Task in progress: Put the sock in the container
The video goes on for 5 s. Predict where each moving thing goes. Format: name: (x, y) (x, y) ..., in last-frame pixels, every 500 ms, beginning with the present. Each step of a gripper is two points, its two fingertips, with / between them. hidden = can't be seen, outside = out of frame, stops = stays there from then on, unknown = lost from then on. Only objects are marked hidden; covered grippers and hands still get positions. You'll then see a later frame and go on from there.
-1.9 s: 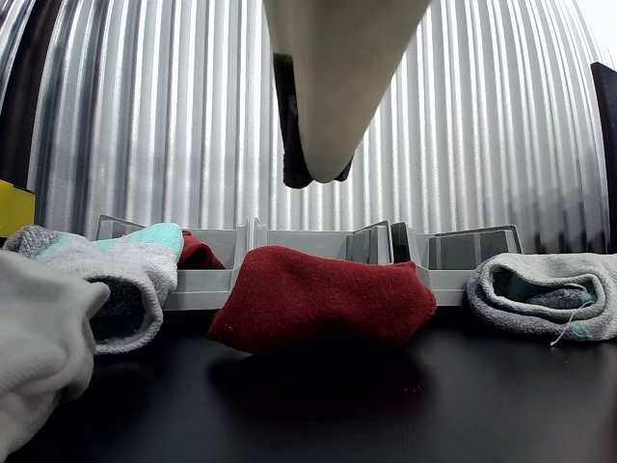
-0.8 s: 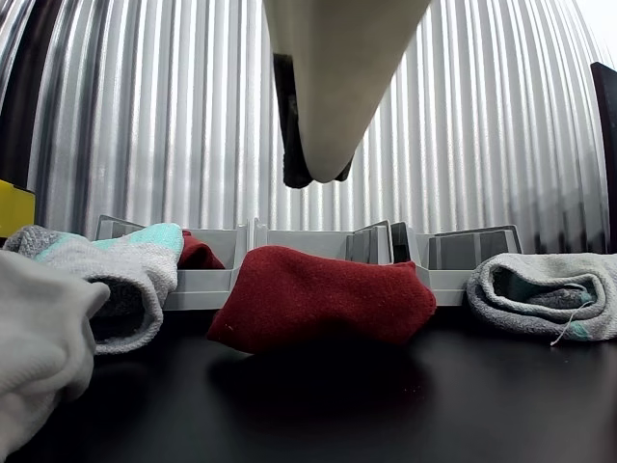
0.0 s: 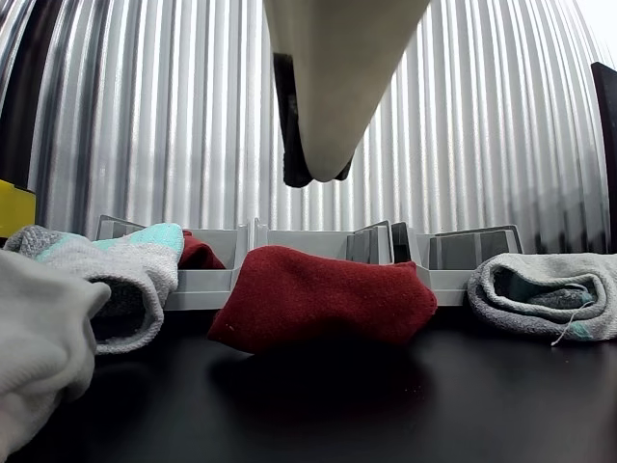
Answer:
white robot gripper: (325, 180)/(298, 185) (325, 180)/(298, 185) (325, 180)/(298, 185) (323, 106)/(299, 111) (320, 65)/(299, 69) (317, 131)/(301, 133) (315, 188)/(302, 187) (315, 194)/(302, 190) (314, 201)/(301, 189) (315, 246)/(300, 222) (315, 291)/(298, 256)

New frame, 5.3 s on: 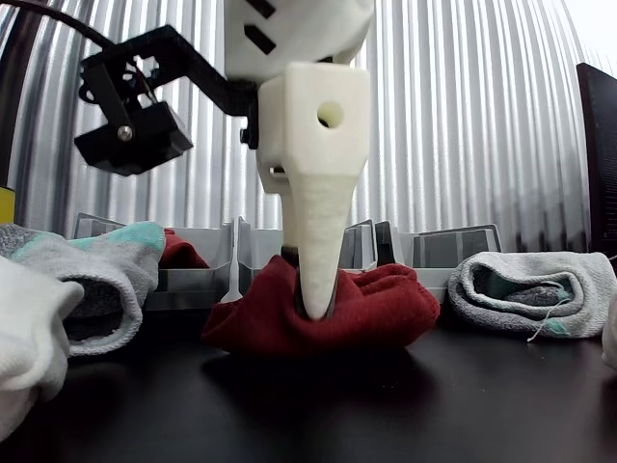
dark red sock: (320, 311) (325, 282) (329, 222) (323, 123) (318, 122) (317, 150) (318, 185) (317, 203) (318, 206) (319, 205) (327, 205)
white robot gripper: (315, 318)/(297, 276) (316, 278)/(300, 246) (316, 210)/(302, 186) (313, 114)/(303, 95) (310, 115)/(303, 98) (310, 144)/(304, 130) (311, 180)/(305, 167) (310, 201)/(305, 187) (311, 200)/(302, 179) (311, 191)/(298, 157) (310, 168)/(296, 146)

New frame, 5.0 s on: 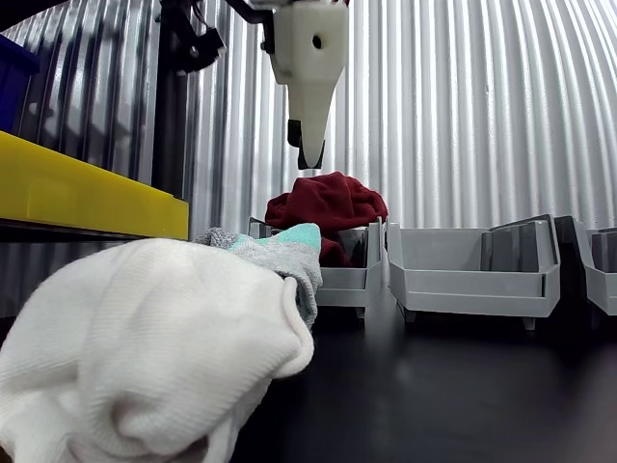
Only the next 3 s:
dark red sock: (327, 205) (304, 205) (274, 205) (274, 205) (274, 205) (255, 205) (227, 205)
white robot gripper: (310, 168)/(296, 146) outside outside outside outside (320, 105)/(297, 109) (319, 176)/(296, 180)

